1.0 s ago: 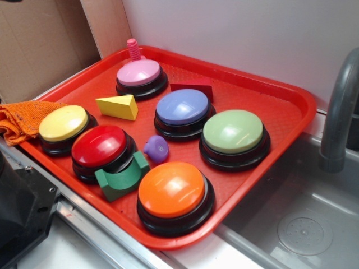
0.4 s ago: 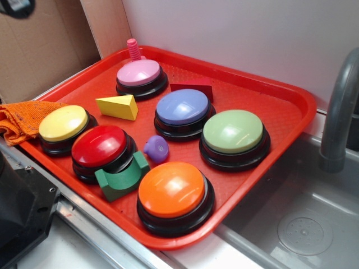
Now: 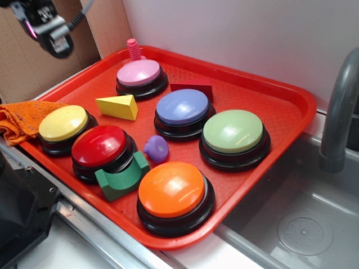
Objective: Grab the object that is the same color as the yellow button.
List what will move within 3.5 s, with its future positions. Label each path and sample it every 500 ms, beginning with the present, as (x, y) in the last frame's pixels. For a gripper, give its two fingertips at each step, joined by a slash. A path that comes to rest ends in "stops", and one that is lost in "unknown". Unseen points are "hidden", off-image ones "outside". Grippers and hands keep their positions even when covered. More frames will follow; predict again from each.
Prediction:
yellow triangular block: (119, 107) (119, 107) (119, 107) (119, 107) (117, 107) (115, 108) (112, 101) (109, 95)
robot's right gripper: (41, 30)/(60, 41) (90, 61)/(105, 76) (113, 80)/(127, 97) (115, 85)/(130, 103) (112, 92)/(128, 110) (114, 99)/(128, 114) (114, 105)/(122, 113) (104, 82)/(112, 88)

